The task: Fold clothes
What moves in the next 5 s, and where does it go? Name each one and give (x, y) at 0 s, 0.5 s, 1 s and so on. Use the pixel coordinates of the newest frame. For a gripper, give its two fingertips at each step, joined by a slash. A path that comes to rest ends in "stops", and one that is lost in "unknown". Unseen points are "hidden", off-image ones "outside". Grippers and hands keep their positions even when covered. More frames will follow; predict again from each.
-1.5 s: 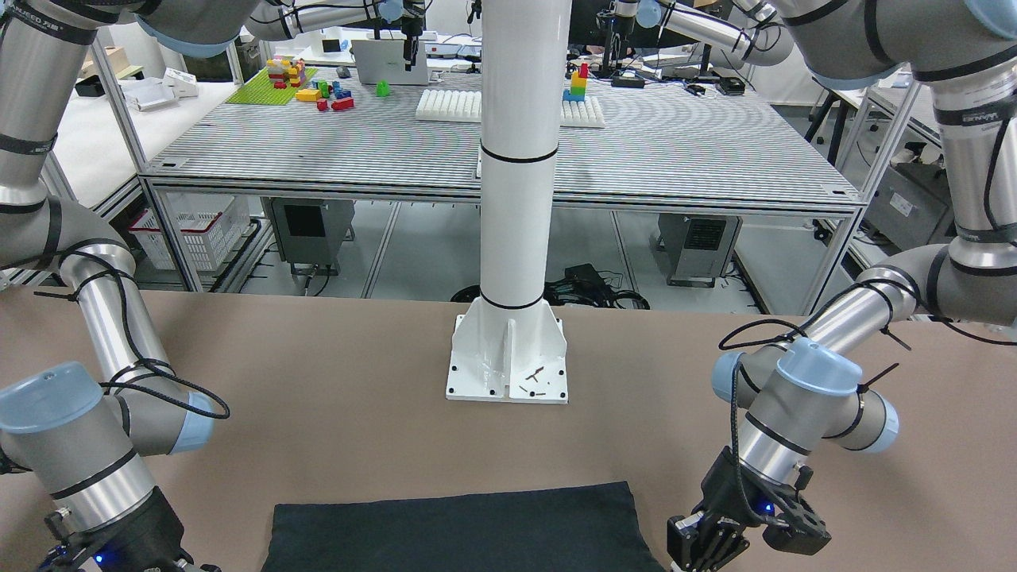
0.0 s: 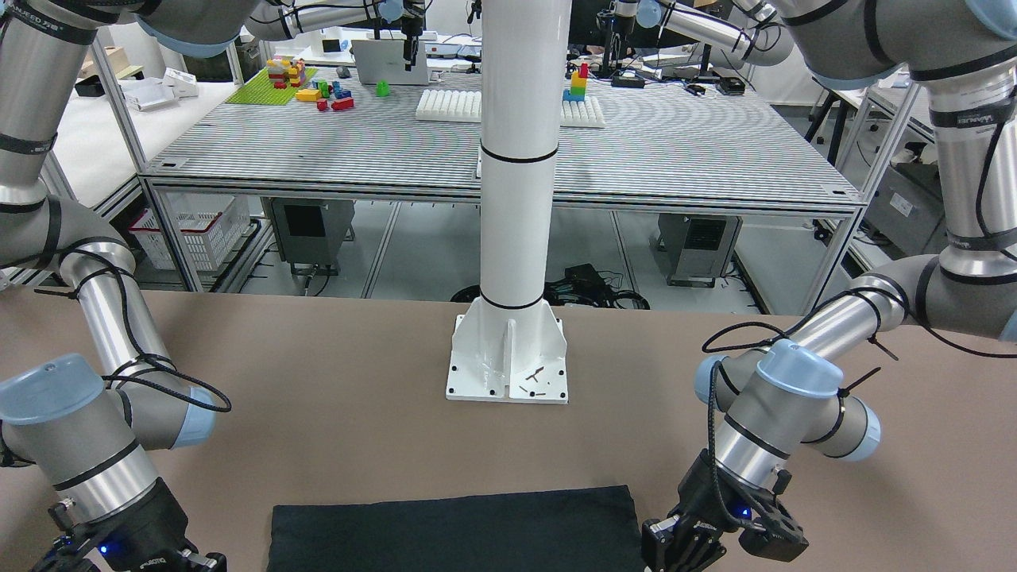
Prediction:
dark folded garment: (456, 542) (456, 542) (456, 542) (456, 542) (456, 542) (456, 542) (457, 537) (458, 528) (460, 520) stops
left gripper: outside outside (236, 568)/(206, 570) (272, 545)/(262, 559) (285, 535)/(278, 547) (295, 526)/(290, 536) (317, 499)/(313, 508) (349, 459)/(345, 466) (381, 418)/(378, 424) (394, 404)/(380, 413) (384, 423)/(345, 441)
right gripper: (656, 570)/(664, 570) (652, 569)/(685, 570) (648, 566)/(704, 570) (648, 566)/(704, 570) (650, 568)/(705, 570) (651, 570)/(705, 570) (653, 570)/(706, 570) (656, 570)/(707, 570) (659, 570)/(708, 570) (663, 565)/(709, 569) (667, 549)/(710, 564)

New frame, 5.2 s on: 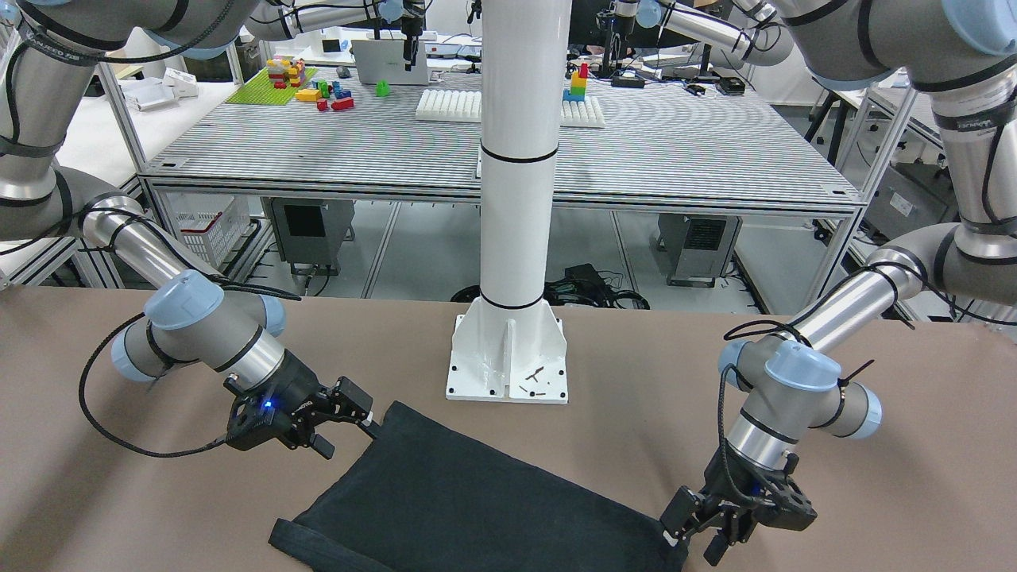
left gripper: (380, 432)/(329, 454) (364, 441)/(316, 462) (357, 445)/(309, 466) (356, 447)/(308, 467) (355, 448)/(307, 468) (354, 449)/(306, 469) (353, 449)/(305, 469) (348, 452)/(301, 471) (347, 457)/(297, 477) (348, 463)/(295, 485) (349, 469)/(293, 494)
right gripper: (669, 542)/(710, 561) (661, 528)/(704, 542) (660, 524)/(696, 533) (664, 525)/(688, 532) (667, 527)/(680, 531) (669, 527)/(675, 531) outside outside outside outside outside

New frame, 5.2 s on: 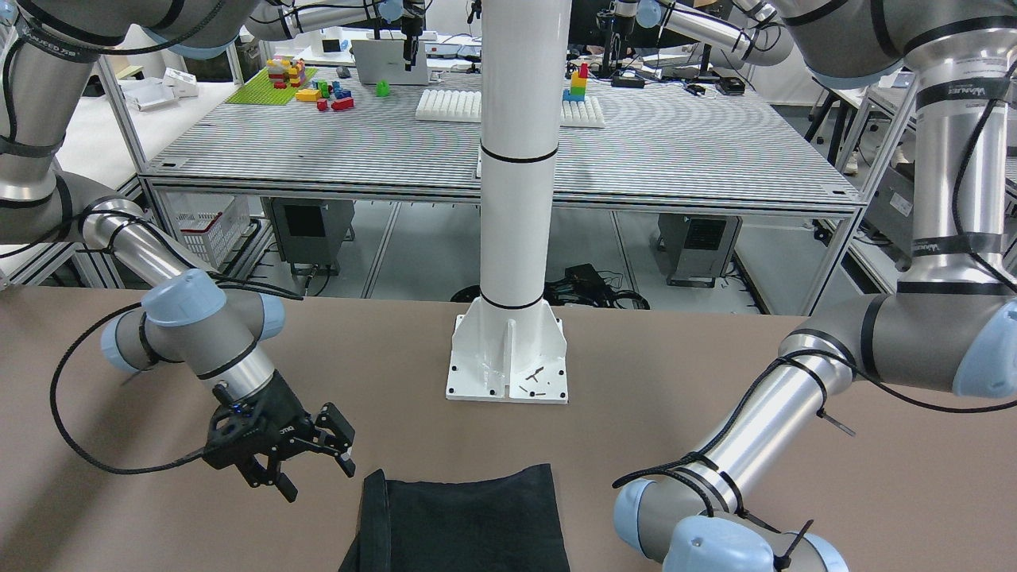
left gripper: (350, 472)/(292, 497) (401, 476)/(341, 497) (404, 469)/(351, 487) (406, 463)/(361, 478) (399, 467)/(363, 478) (392, 470)/(365, 478) (393, 469)/(369, 475) (395, 467)/(374, 472) (388, 470)/(375, 473) (382, 473)/(377, 473) (370, 477)/(365, 477)

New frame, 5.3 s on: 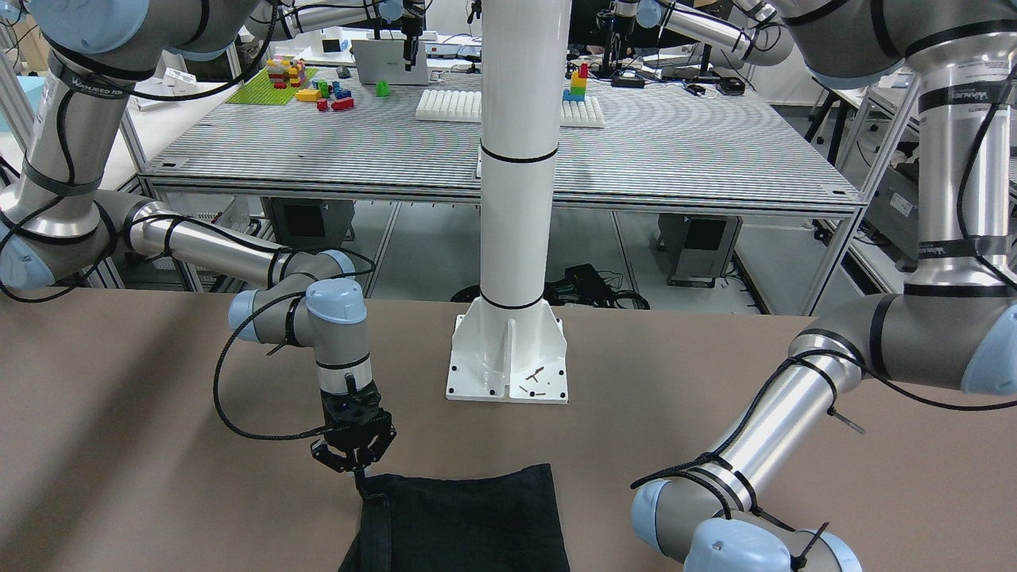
dark folded garment: (458, 534) (447, 528) (436, 523) (427, 518) stops
left gripper: (362, 480)/(358, 480) (350, 458)/(345, 460) (338, 436)/(332, 440) (330, 427)/(320, 431) (348, 485)/(313, 488) (365, 543)/(307, 545) outside outside outside outside outside

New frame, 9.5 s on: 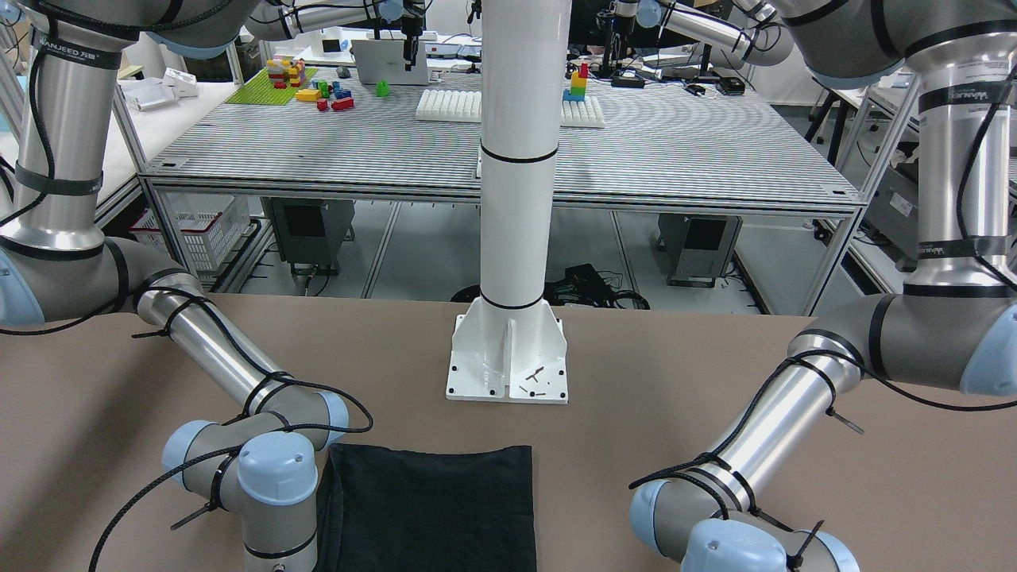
left gripper: outside outside outside outside outside outside outside (347, 570)/(290, 570) (355, 558)/(302, 570) (354, 532)/(303, 550) (357, 522)/(307, 542)

